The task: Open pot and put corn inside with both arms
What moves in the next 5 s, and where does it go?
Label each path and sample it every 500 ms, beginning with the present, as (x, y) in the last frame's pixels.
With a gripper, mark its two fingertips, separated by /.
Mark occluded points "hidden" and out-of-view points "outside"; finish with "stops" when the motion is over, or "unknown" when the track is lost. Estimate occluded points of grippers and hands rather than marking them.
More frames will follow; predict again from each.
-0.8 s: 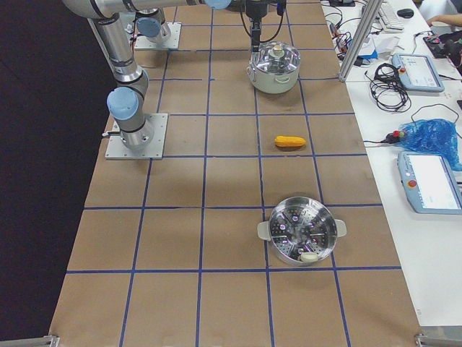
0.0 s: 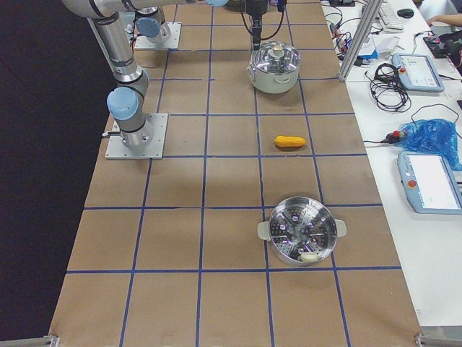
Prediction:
glass pot lid: (276, 56) (276, 56) (276, 56) (276, 56) (276, 56) (276, 55) (277, 52) (277, 48) (278, 42) (278, 34) (278, 30)
left gripper: (256, 49)/(256, 45) (255, 49)/(255, 45) (254, 50)/(254, 45) (250, 51)/(251, 47) (247, 52)/(248, 48) (253, 60)/(254, 56) (268, 74)/(268, 68) (283, 87)/(282, 81) (287, 108)/(287, 101) (289, 131)/(289, 124) (291, 147)/(291, 140)
right gripper: outside outside (276, 22)/(276, 19) (277, 35)/(277, 31) (279, 48)/(278, 43) (279, 52)/(279, 47) (279, 48)/(279, 44) (279, 45)/(279, 41) (280, 38)/(280, 35) (280, 31)/(280, 27) (280, 26)/(280, 23)

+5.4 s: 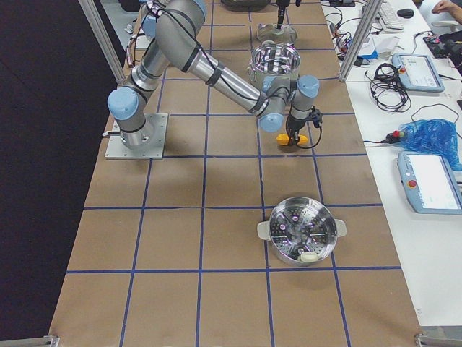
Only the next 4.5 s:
yellow corn cob: (292, 140) (284, 96) (276, 55) (275, 65) stops
left gripper: (292, 145)/(292, 139) (284, 101)/(284, 95) (276, 59)/(276, 54) (275, 70)/(275, 64) (268, 66)/(268, 60) (259, 54)/(259, 49) (250, 45)/(250, 41) (247, 46)/(247, 42) (244, 47)/(244, 43) (242, 48)/(242, 43)

